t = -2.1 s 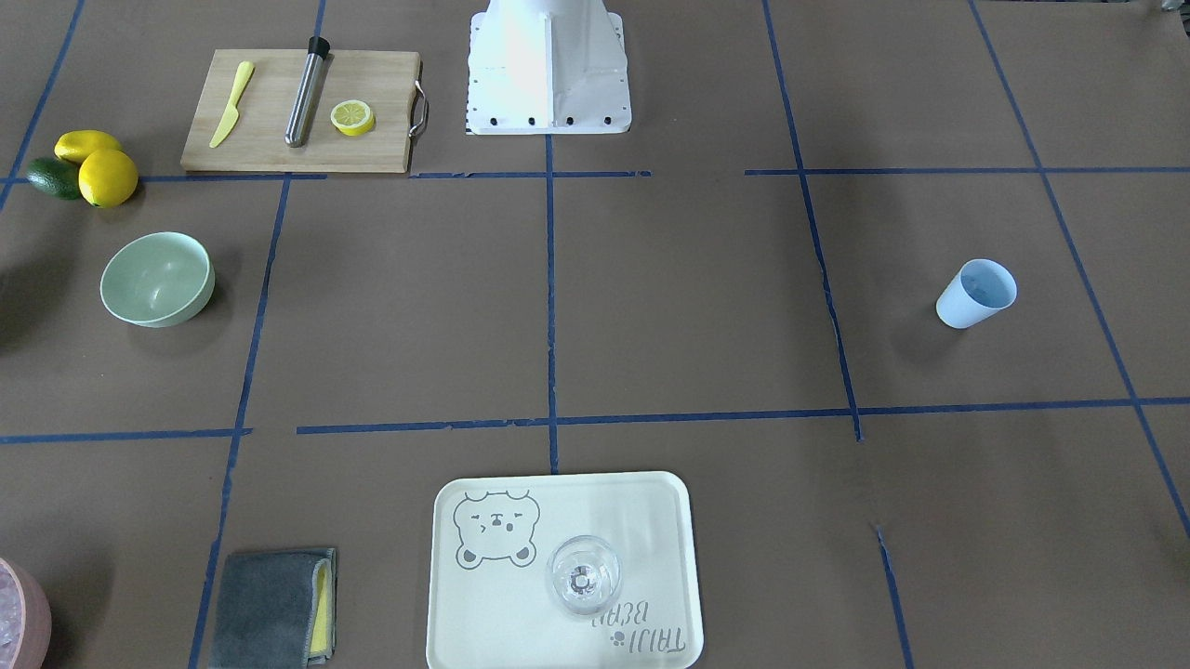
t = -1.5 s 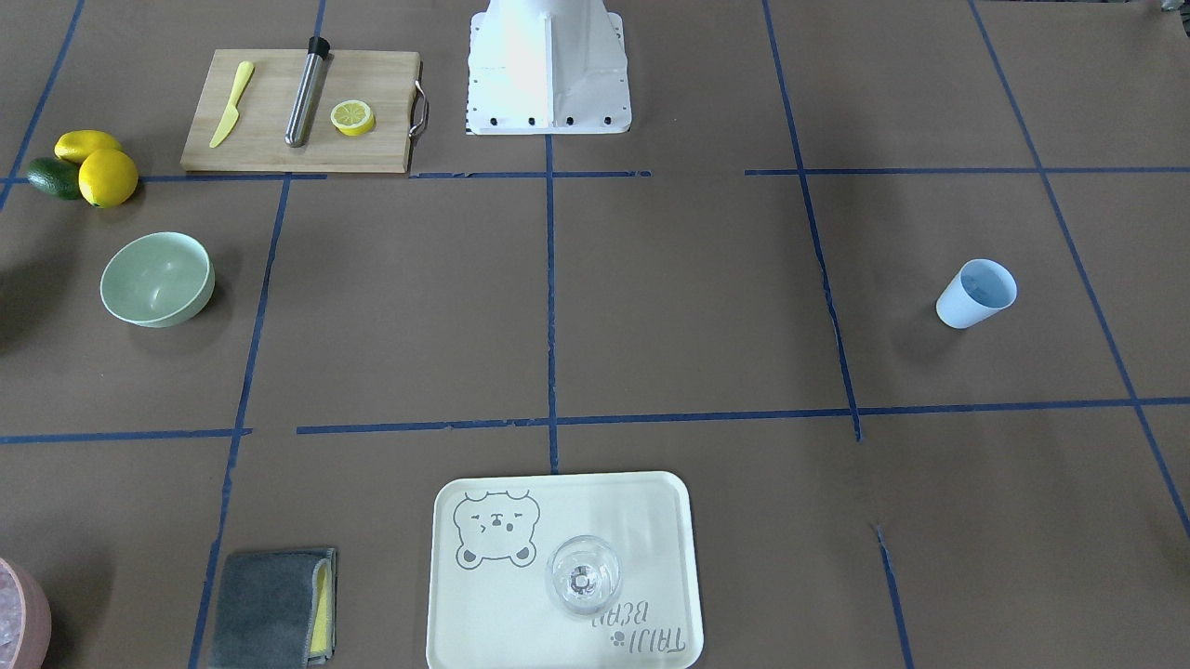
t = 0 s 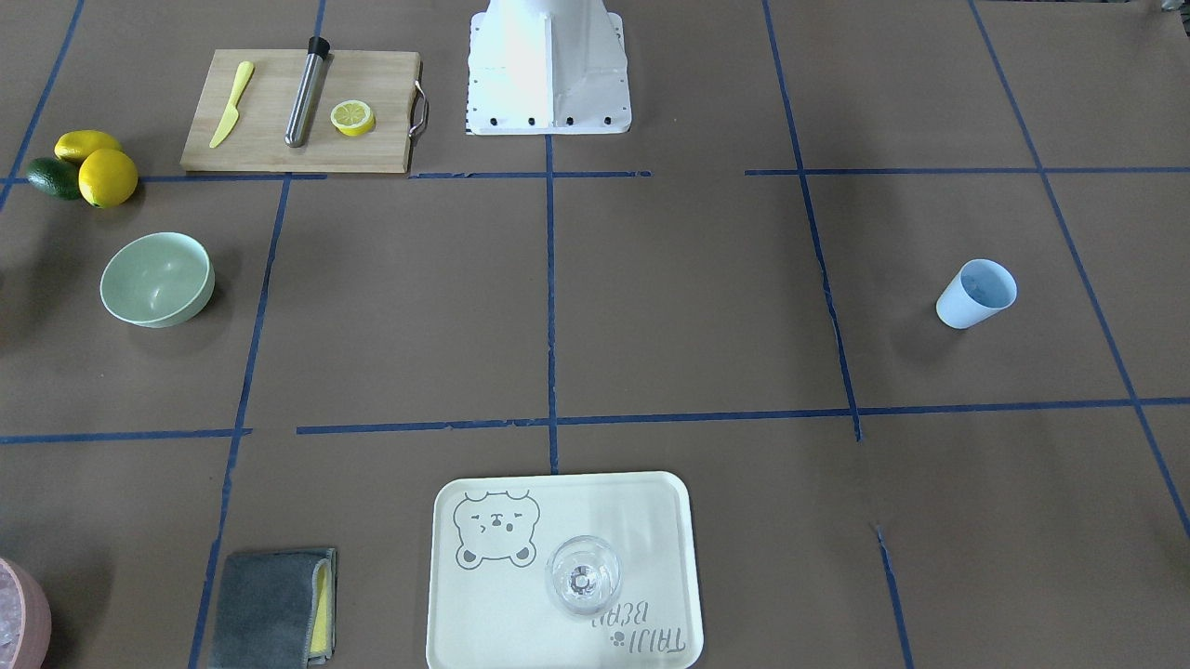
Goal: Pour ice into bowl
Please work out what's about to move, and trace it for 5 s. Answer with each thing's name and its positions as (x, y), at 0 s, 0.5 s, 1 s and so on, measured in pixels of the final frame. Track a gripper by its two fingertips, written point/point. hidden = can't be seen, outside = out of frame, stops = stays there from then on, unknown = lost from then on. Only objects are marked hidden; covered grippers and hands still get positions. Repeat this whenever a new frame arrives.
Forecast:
green bowl: (158, 279) (158, 279) (158, 279) (183, 283) (232, 290) (286, 298) (506, 315) (619, 315) (695, 314) stops
robot's right gripper: outside (79, 258)/(11, 296) (138, 293)/(74, 328) (148, 317)/(105, 340) (135, 326)/(132, 328) (238, 328)/(235, 329) (464, 340)/(461, 341) (608, 346)/(605, 347) (653, 330)/(650, 331) (675, 322)/(634, 331) (599, 356)/(526, 373)

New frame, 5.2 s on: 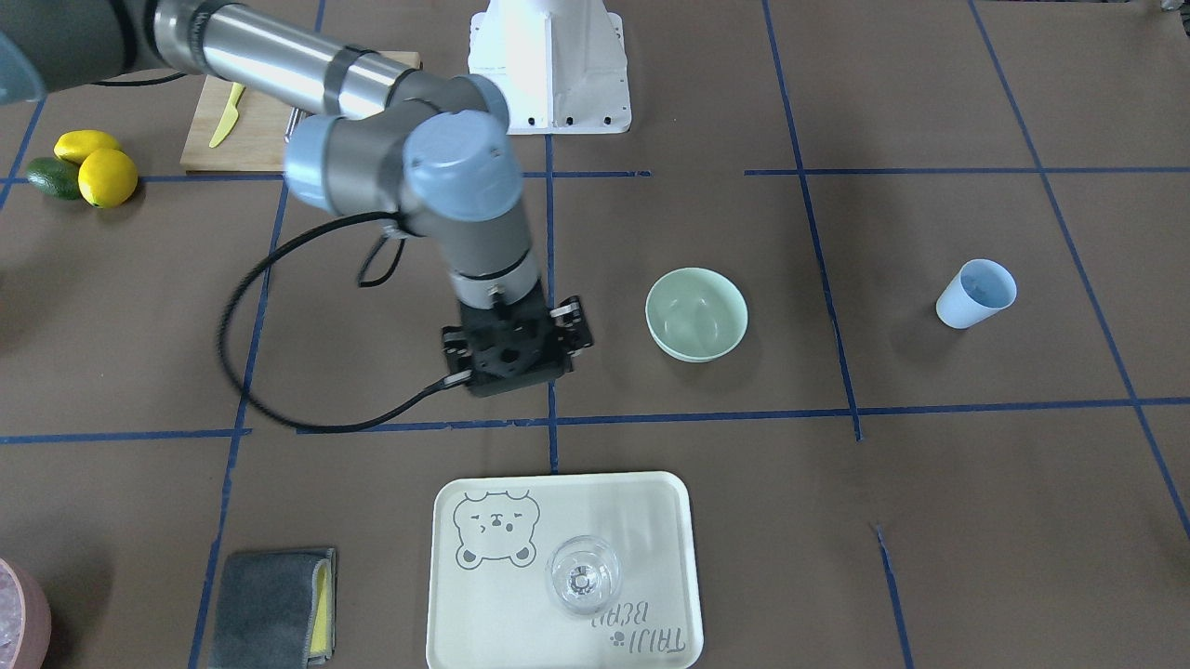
robot's left gripper: outside outside outside outside/(1143, 251) (1168, 252)/(1092, 237) (1101, 248)/(1033, 240) (1049, 249)/(986, 245) (1028, 252)/(967, 251) (1011, 268)/(951, 267) (1002, 284)/(942, 285) (1006, 288)/(946, 290)
robot's right gripper: (472, 392)/(395, 417) (112, 431)/(18, 476) outside outside outside stops

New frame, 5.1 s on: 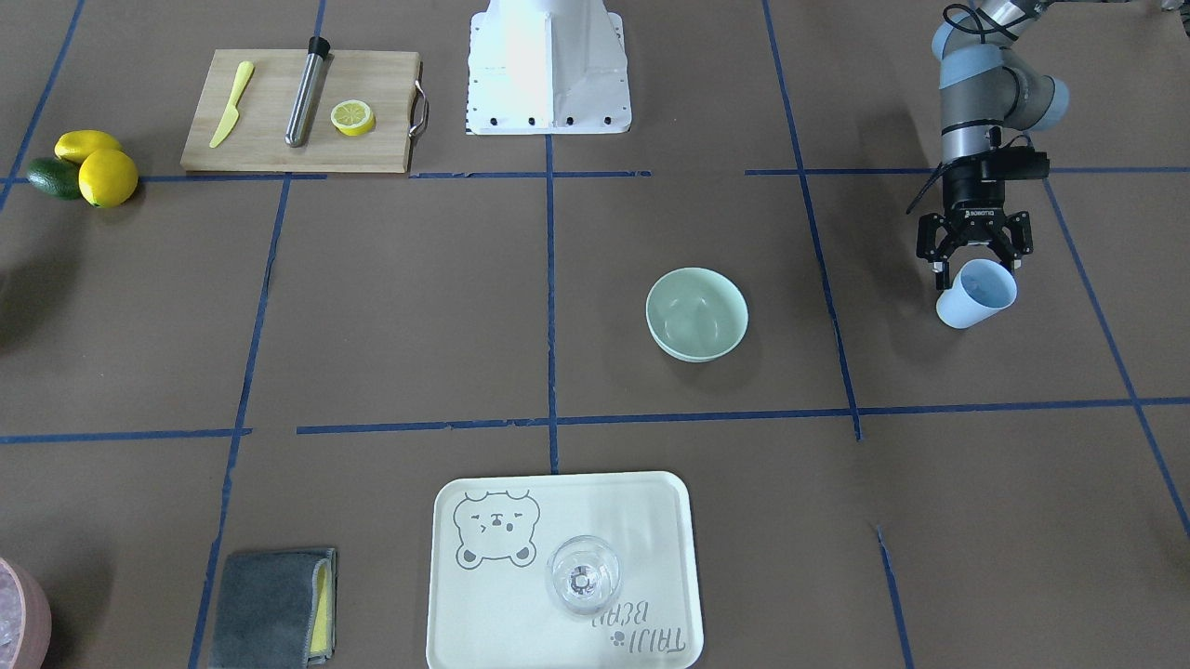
light blue cup: (976, 294) (976, 294) (976, 294) (976, 294) (971, 292) (936, 278) (893, 285) (846, 298) (800, 310) (794, 307) (787, 302)
robot's left gripper: (1008, 289)/(948, 292) (999, 303)/(941, 306) (1000, 307)/(945, 310) (996, 311)/(947, 314) (980, 312)/(938, 313) (956, 301)/(904, 298) (906, 308)/(851, 303) (875, 320)/(825, 318) (832, 332)/(791, 334) (823, 329)/(799, 336) (789, 310)/(781, 320)

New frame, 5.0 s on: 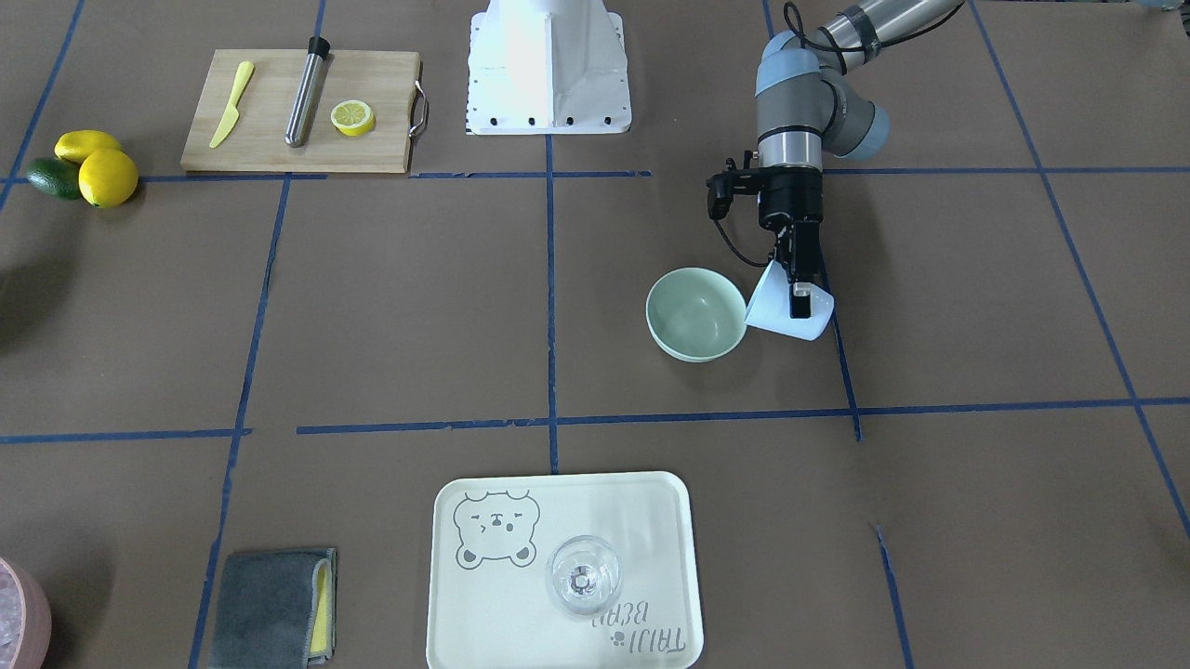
light blue cup: (788, 303) (765, 293) (756, 289) (754, 287) (751, 283) (740, 263) (729, 243) (733, 233) (744, 228) (827, 240) (937, 254)
robot's left gripper: (792, 311)/(783, 321) (765, 303)/(767, 313) (757, 301)/(770, 311) (754, 298)/(771, 309) (754, 295)/(770, 308) (758, 278)/(752, 295) (758, 263)/(717, 271) (748, 255)/(694, 246) (749, 252)/(696, 236) (837, 271)/(786, 260) (968, 273)/(918, 269)

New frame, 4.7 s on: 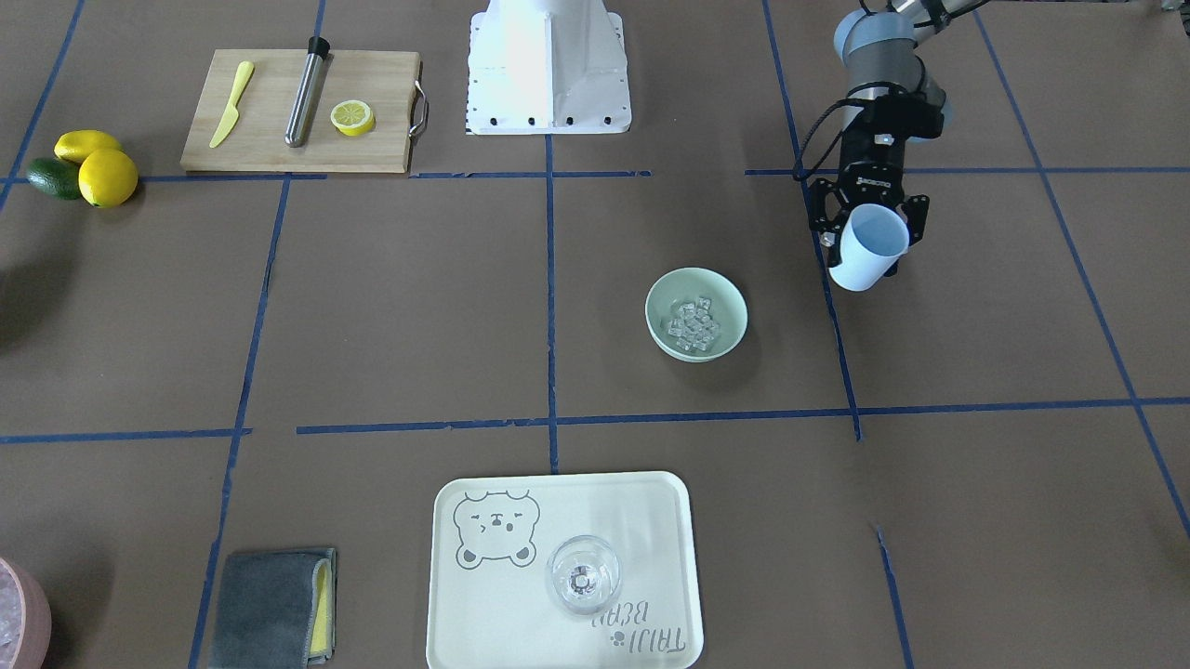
light blue cup: (868, 247) (979, 259) (987, 275) (983, 284) stops
robot's left gripper: (887, 274)/(836, 265) (1000, 279)/(950, 278) (1008, 297)/(960, 297) (995, 308)/(949, 308) (996, 308)/(948, 307) (1018, 298)/(955, 293) (1066, 293)/(995, 284) outside/(1115, 289) outside outside outside
robot's right gripper: outside outside outside outside outside outside outside outside outside (119, 253)/(35, 300) (414, 242)/(339, 283)

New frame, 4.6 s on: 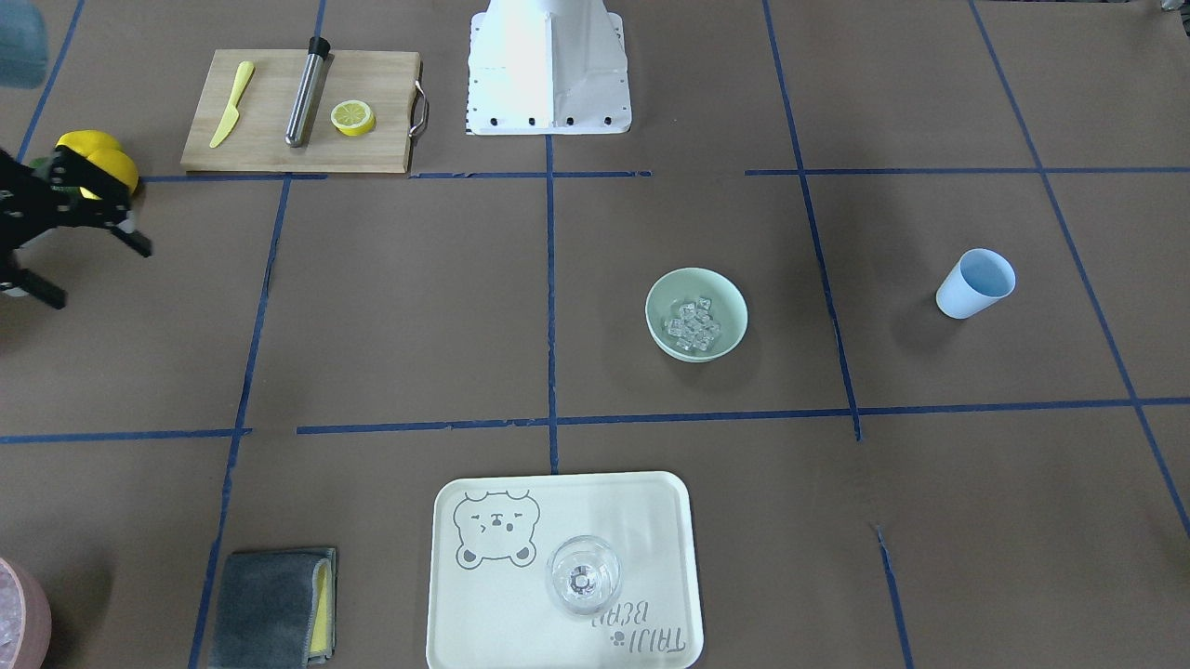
green bowl: (695, 314) (695, 314) (695, 314) (695, 314) (695, 314) (683, 315) (662, 317) (533, 328) (348, 331) (218, 318) (160, 300)
ice cubes: (690, 325) (690, 325) (690, 325) (690, 325) (690, 325) (678, 326) (658, 328) (536, 338) (361, 340) (237, 328) (180, 311)
robot's right gripper: (152, 252)/(70, 300) (438, 242)/(364, 281) (623, 284)/(555, 305) (688, 314)/(633, 325) (669, 318)/(635, 324) (652, 321)/(649, 321) (614, 332)/(610, 333) (480, 344)/(476, 345) (290, 357)/(286, 358) (156, 333)/(153, 335) (116, 319)/(112, 320)

